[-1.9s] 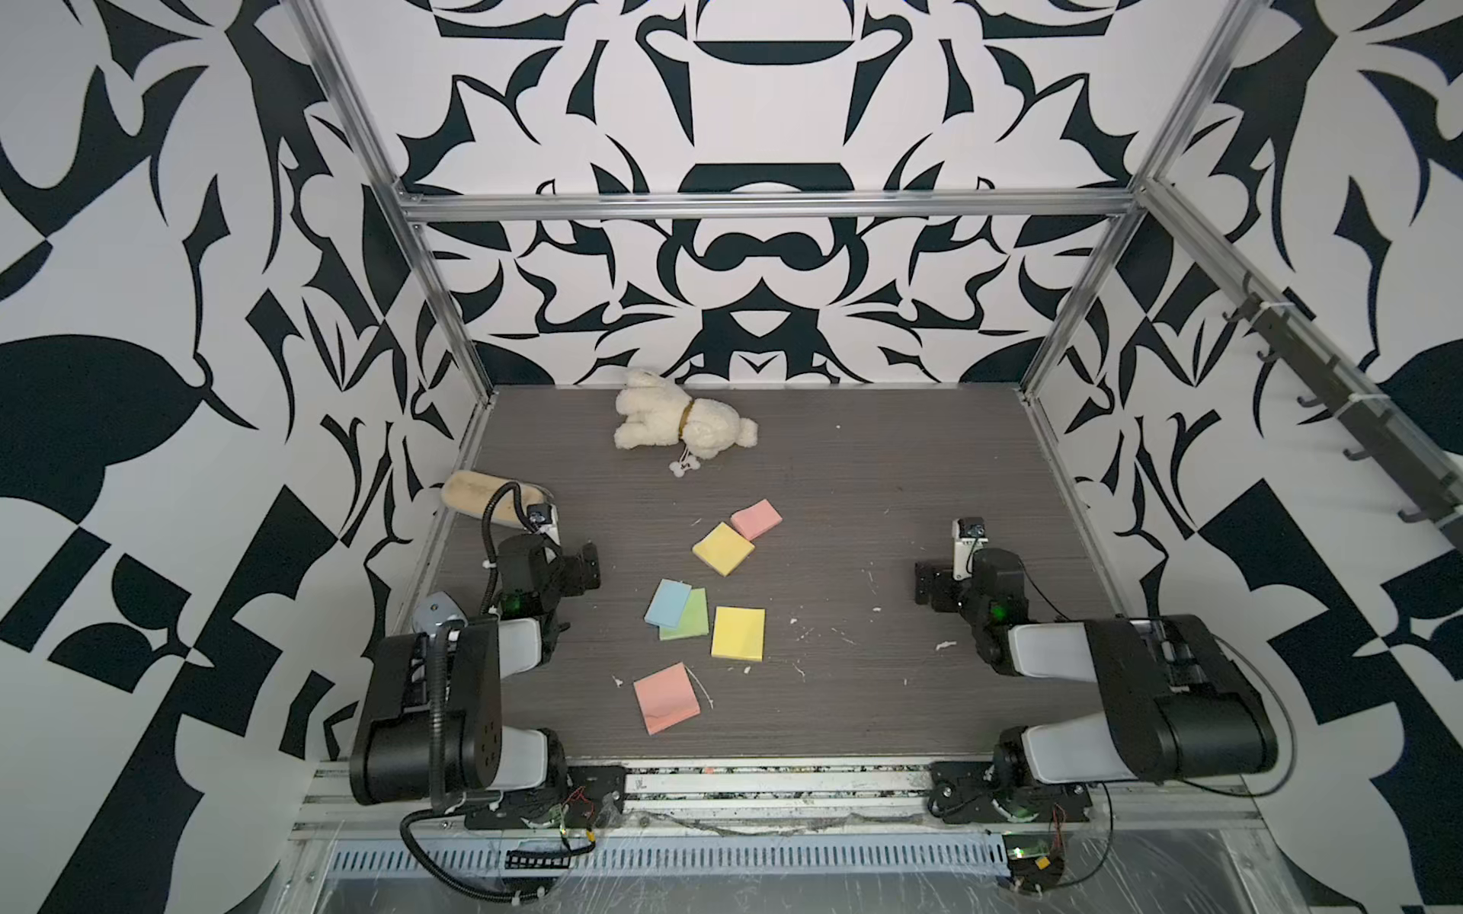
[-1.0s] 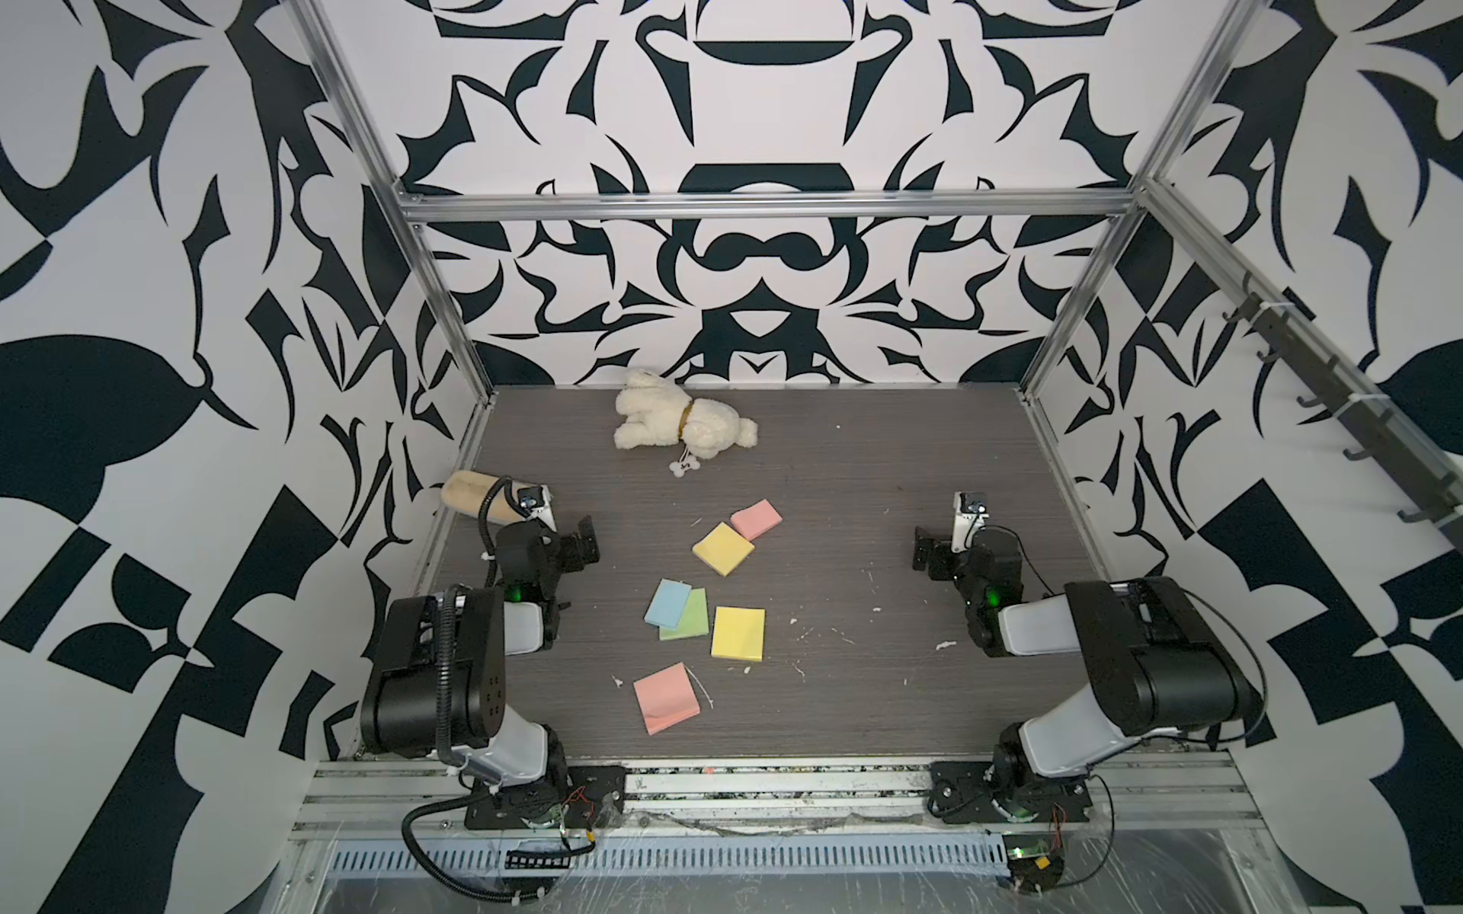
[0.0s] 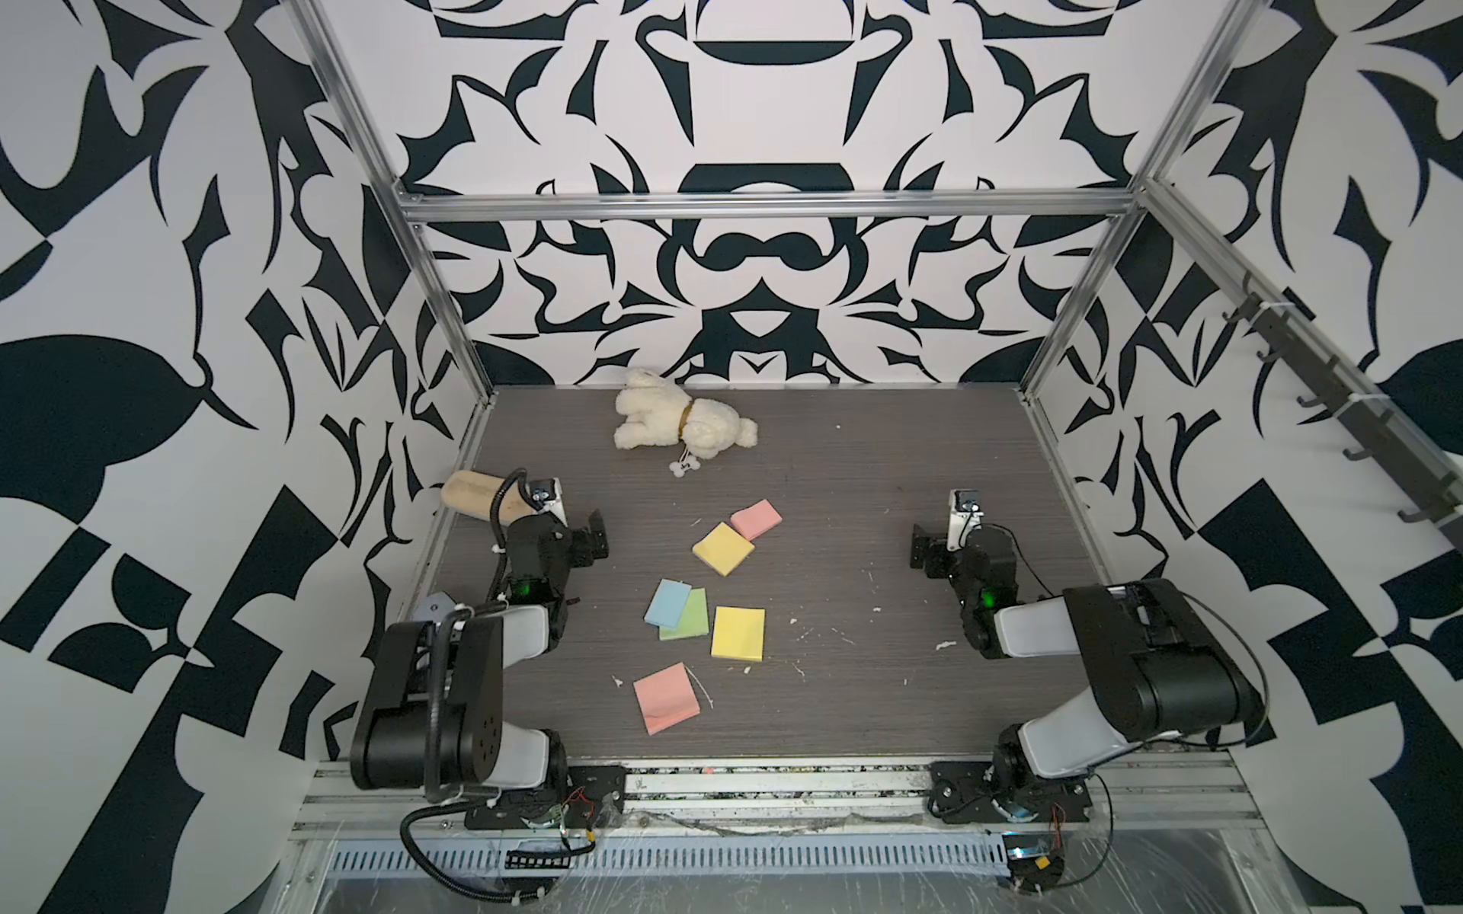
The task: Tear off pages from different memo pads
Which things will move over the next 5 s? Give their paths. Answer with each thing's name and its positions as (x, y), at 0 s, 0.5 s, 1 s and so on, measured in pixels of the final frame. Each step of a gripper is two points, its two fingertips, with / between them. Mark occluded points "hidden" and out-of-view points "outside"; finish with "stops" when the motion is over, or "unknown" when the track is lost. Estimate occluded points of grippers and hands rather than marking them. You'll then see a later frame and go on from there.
yellow memo pad: (738, 633) (738, 633) (738, 633) (738, 633) hidden (752, 603) (752, 603) (754, 603) (753, 605) stops
yellow memo page: (738, 633) (738, 633) (738, 633) (738, 633) hidden (752, 603) (752, 603) (754, 603) (753, 605) stops
robot's left gripper: (541, 517)/(597, 511) (524, 500)/(586, 484) (575, 512)/(622, 492) (636, 584)/(679, 570) (617, 590)/(662, 574) (655, 594)/(693, 584) (719, 591)/(747, 584) (720, 597)/(744, 591) (740, 649)/(764, 642) (724, 631)/(742, 623) (717, 633)/(734, 627)
robot's right gripper: (915, 523)/(969, 523) (914, 483)/(976, 490) (811, 554)/(842, 554) (736, 646)/(761, 639) (690, 665)/(729, 640) (763, 636)/(804, 625) (766, 627)/(784, 637) (771, 599)/(793, 611) (738, 567)/(765, 569) (740, 615)/(763, 617) (740, 615)/(755, 621)

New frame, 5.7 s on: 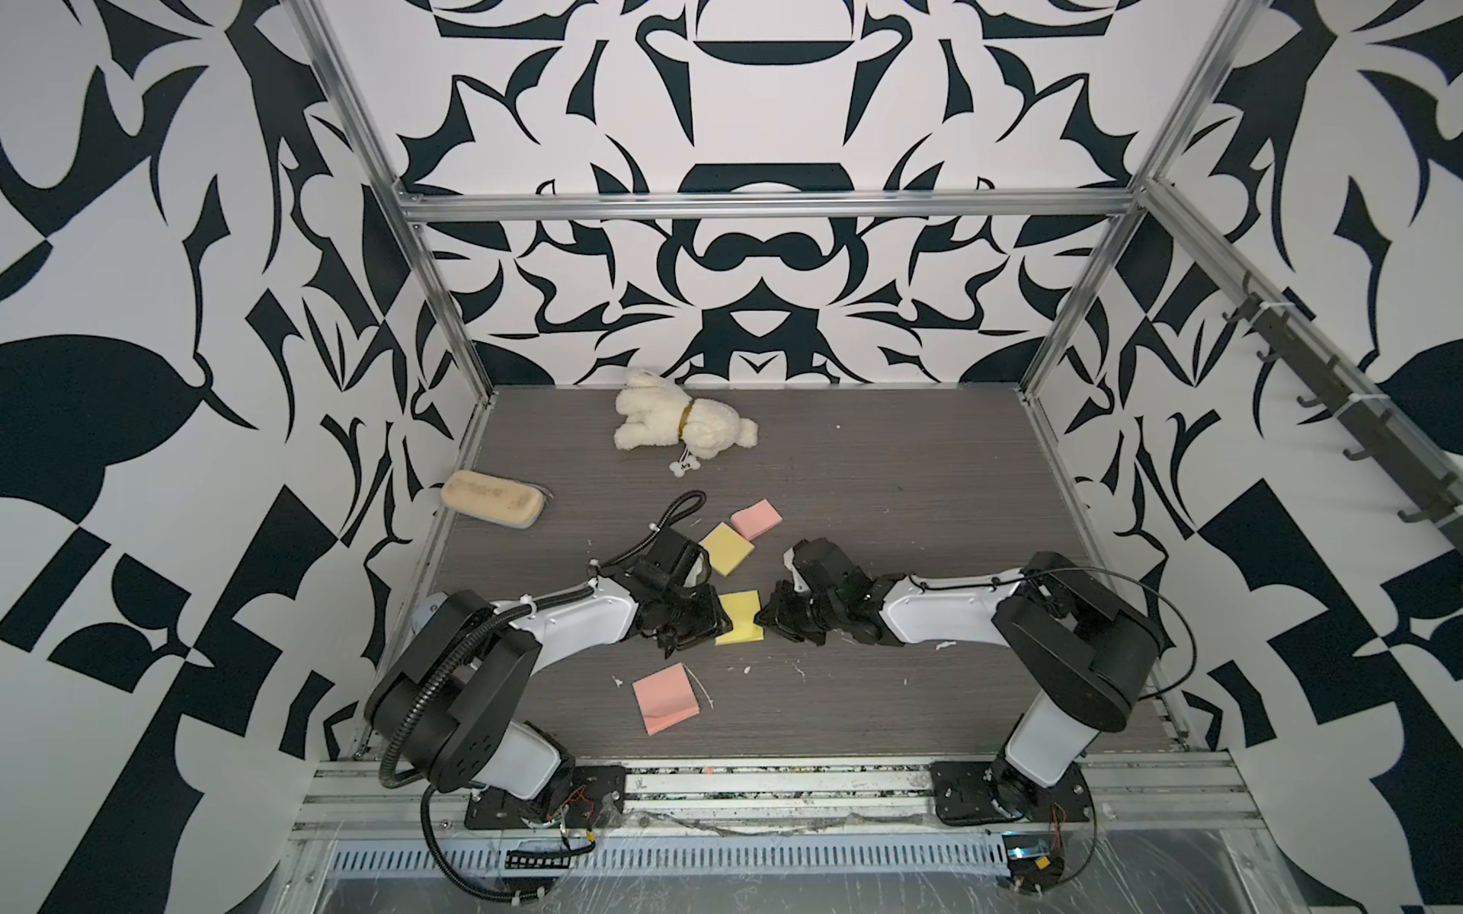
yellow memo pad: (738, 617) (738, 606) (738, 596) (737, 585) (734, 574) (736, 567) (739, 571) (743, 576) stops
yellow memo page: (738, 617) (738, 606) (738, 596) (737, 585) (734, 574) (736, 567) (739, 571) (743, 576) stops
robot's left gripper: (715, 634)/(733, 627) (698, 589)/(726, 576) (698, 551)/(720, 533) (707, 564)/(726, 546) (715, 558)/(727, 546) (723, 549)/(725, 547) (717, 536)/(721, 533) (732, 557)/(736, 554) (741, 564)/(745, 561) stops
robot's right gripper: (749, 618)/(752, 620) (754, 621)/(755, 622) (764, 595)/(766, 597) (760, 583)/(761, 585) (757, 575)/(758, 577) (756, 571)/(759, 576) (770, 581)/(790, 577) (738, 622)/(752, 605) (736, 607)/(752, 592) (744, 589)/(754, 582) (738, 596)/(739, 595)

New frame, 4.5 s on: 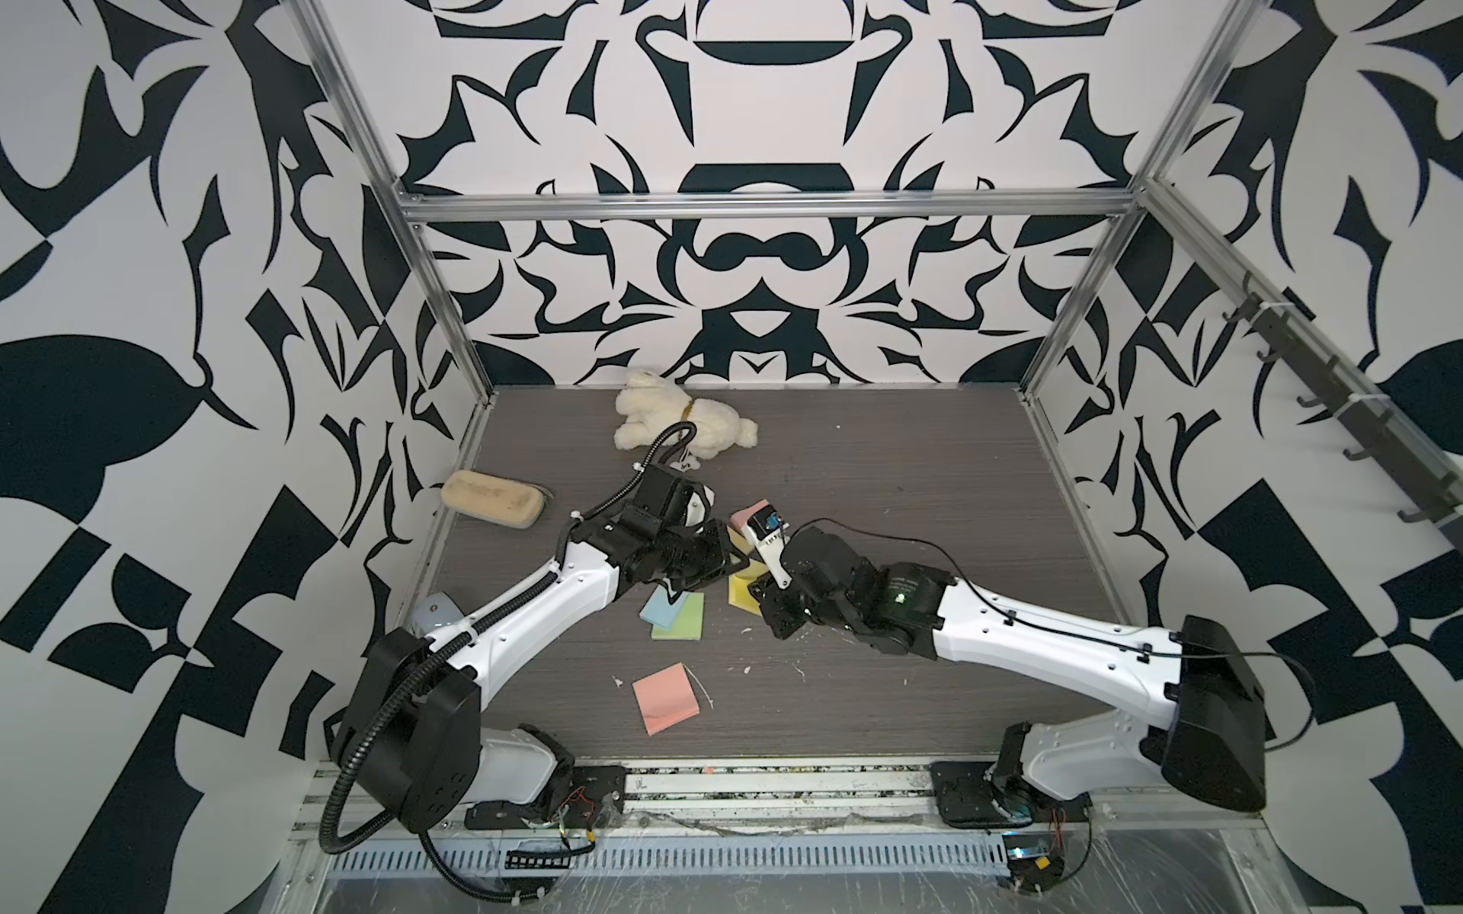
robot's right gripper: (744, 589)/(754, 582) (738, 596)/(739, 595) (751, 588)/(761, 585) (758, 612)/(778, 598) (721, 599)/(737, 586) (752, 573)/(756, 571) (742, 596)/(767, 580) (739, 585)/(743, 583) (747, 581)/(758, 573) (757, 594)/(786, 577) (731, 603)/(756, 586)

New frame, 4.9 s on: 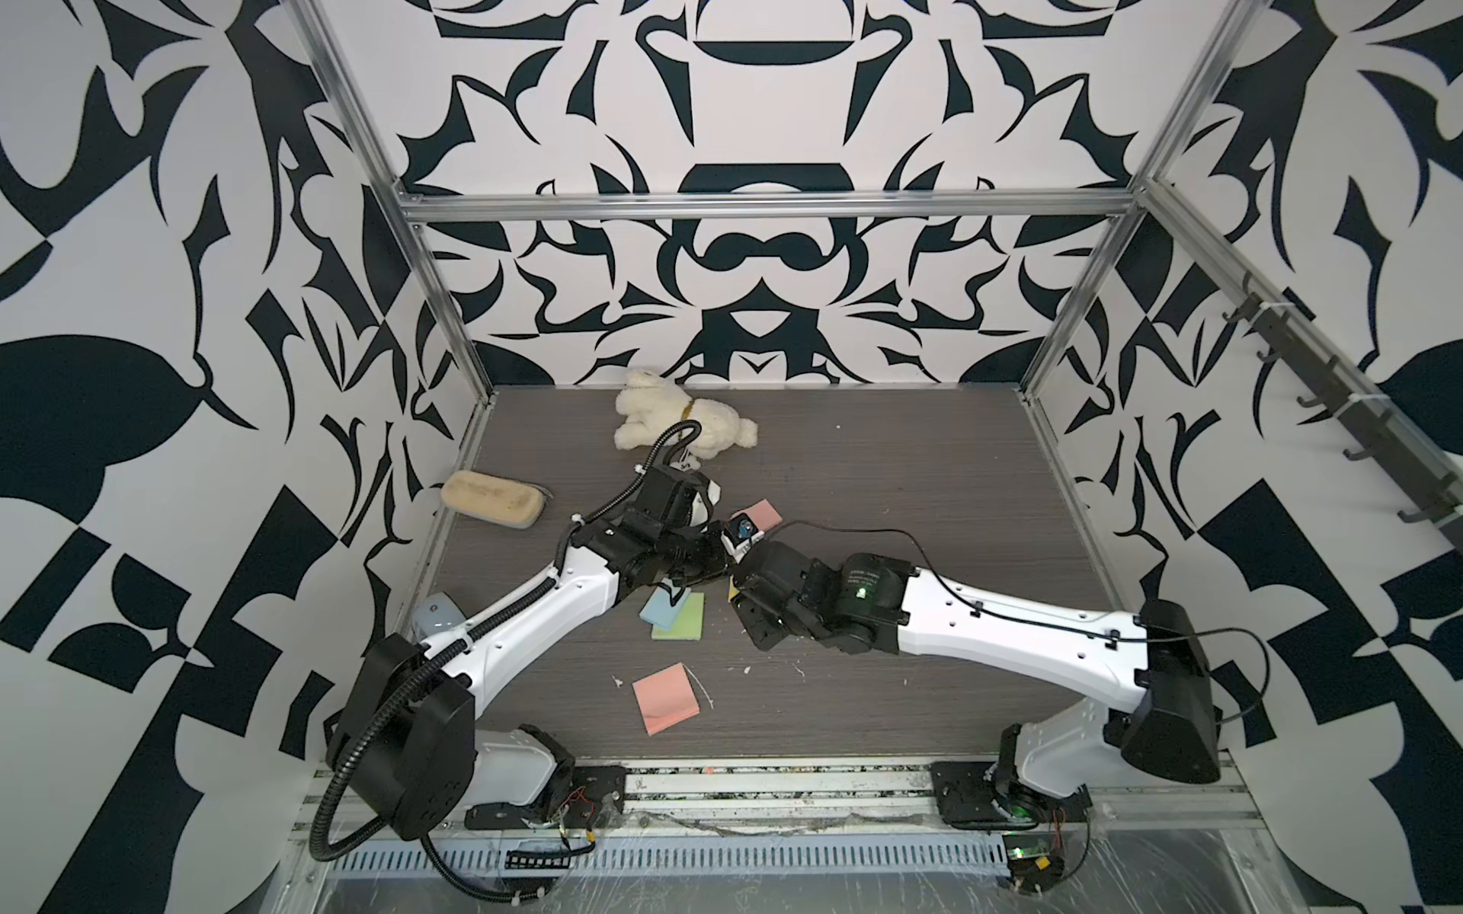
yellow memo pad: (752, 583) (752, 583) (752, 583) (752, 583) hidden hidden hidden hidden (738, 569) (737, 558) (743, 549)
yellow memo page: (752, 583) (752, 583) (752, 583) (752, 583) hidden hidden hidden hidden (738, 567) (740, 553) (766, 526)
robot's left gripper: (745, 560)/(749, 558) (745, 560)/(749, 558) (745, 560)/(749, 558) (745, 560)/(749, 558) (745, 560)/(749, 558) (745, 560)/(749, 559) (751, 544)/(763, 540) (709, 537)/(738, 526) (705, 554)/(737, 554) (731, 564)/(734, 564) (734, 561)/(738, 561)
robot's right gripper: (731, 605)/(760, 586) (726, 601)/(752, 584) (732, 588)/(752, 576) (738, 591)/(755, 580) (731, 598)/(745, 588) (740, 587)/(740, 587) (745, 572)/(746, 572) (748, 553)/(749, 553) (753, 541)/(753, 541) (755, 539)/(755, 539) (784, 511)/(784, 511)

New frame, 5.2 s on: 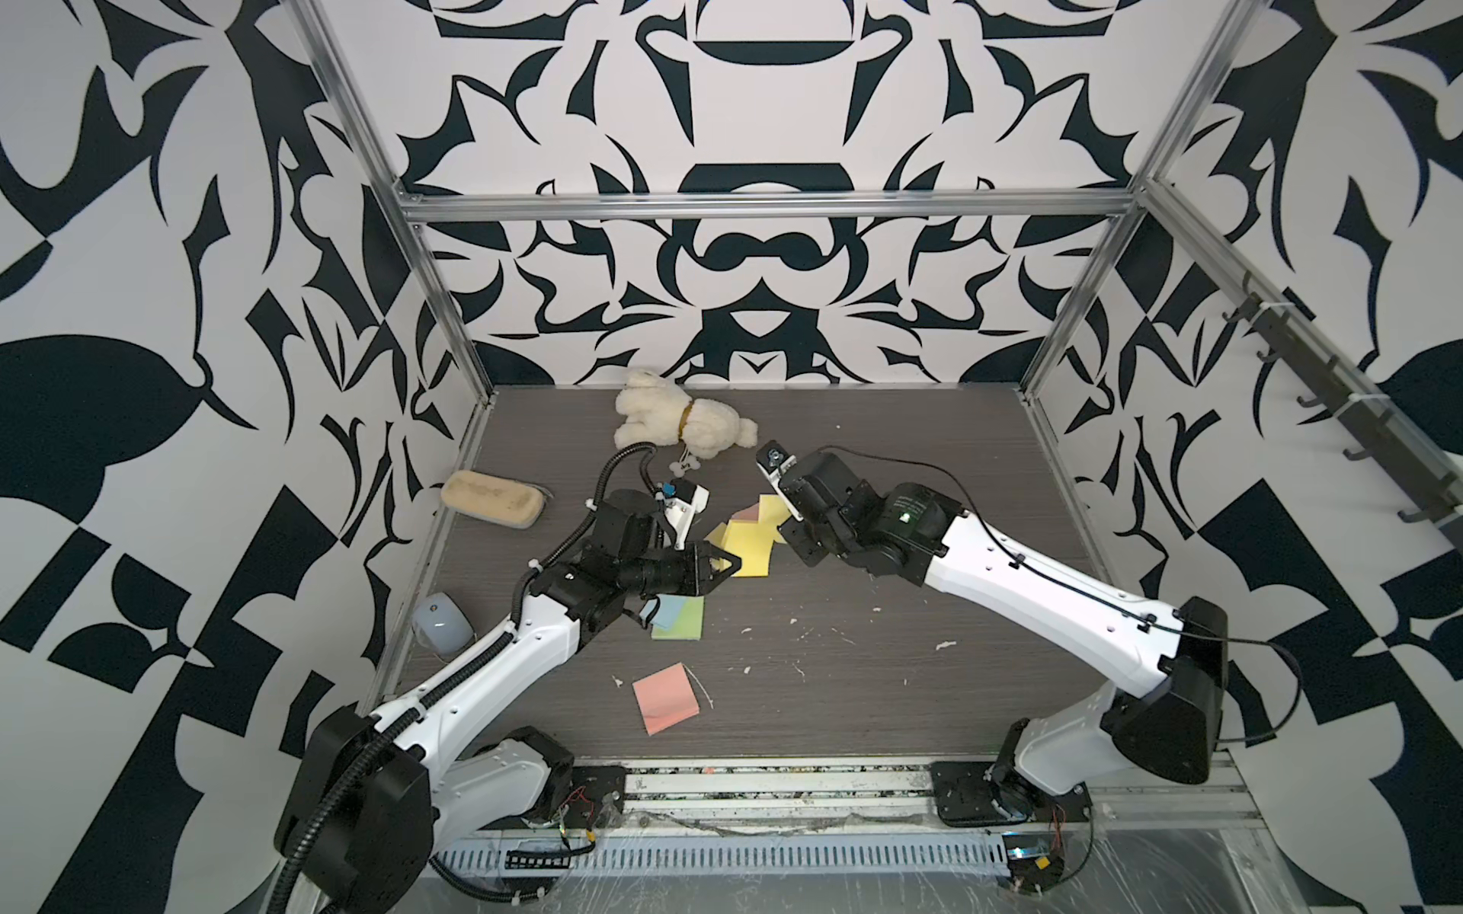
yellow memo pad: (747, 548) (743, 553) (767, 564) (807, 567) (913, 580) (937, 599) stops
yellow memo page: (779, 516) hidden (874, 548) (871, 555) hidden hidden (871, 555) stops
large pink memo pad: (665, 697) (665, 697) (665, 697) (665, 697) (665, 697) (665, 697) (665, 697) (665, 697) (665, 697) (689, 685) (725, 667)
robot's left gripper: (734, 563)/(738, 563) (737, 571)/(740, 571) (756, 579)/(760, 578) (798, 583)/(803, 582) (928, 591)/(932, 590) (919, 610)/(943, 603) (843, 599)/(882, 600) (661, 618)/(701, 604) (624, 697)/(661, 669) (673, 690)/(699, 666) (689, 666)/(714, 647)
robot's right gripper: (800, 505)/(800, 505) (876, 498)/(876, 498) (844, 552)/(856, 548) (850, 501)/(885, 504) (928, 458)/(965, 469) (931, 467)/(967, 478) (887, 485)/(920, 492) (748, 618)/(773, 613) (688, 659)/(714, 651) (713, 643)/(738, 639) (749, 659)/(778, 658)

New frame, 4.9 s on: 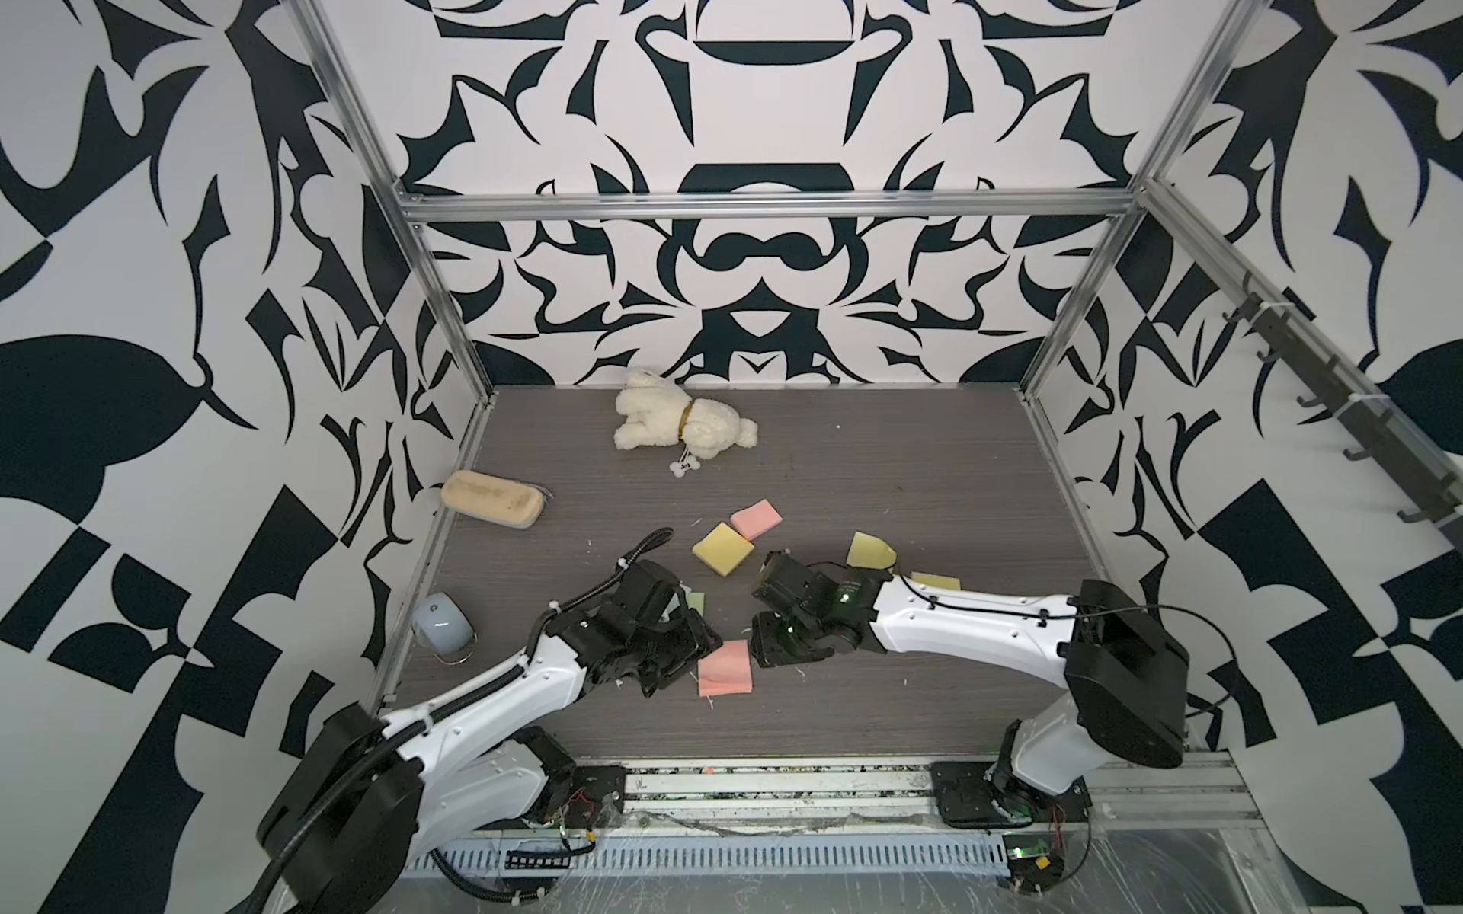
large pink memo pad: (725, 667) (725, 667) (725, 667) (726, 660) (722, 642) (721, 594) (718, 563) (714, 560) stops
robot's left gripper: (695, 662)/(720, 643) (684, 681)/(709, 666) (700, 679)/(709, 673) (703, 677)/(709, 673) (689, 627)/(700, 619) (684, 552)/(703, 531) (700, 537)/(712, 521) (710, 532)/(715, 525) stops
robot's right gripper: (744, 650)/(772, 647) (740, 675)/(769, 679) (724, 679)/(742, 683) (731, 681)/(740, 683) (731, 658)/(733, 658) (754, 590)/(755, 591) (735, 575)/(737, 576) (732, 572)/(733, 573) (737, 570)/(738, 571) (745, 572)/(756, 579) (725, 586)/(747, 576)

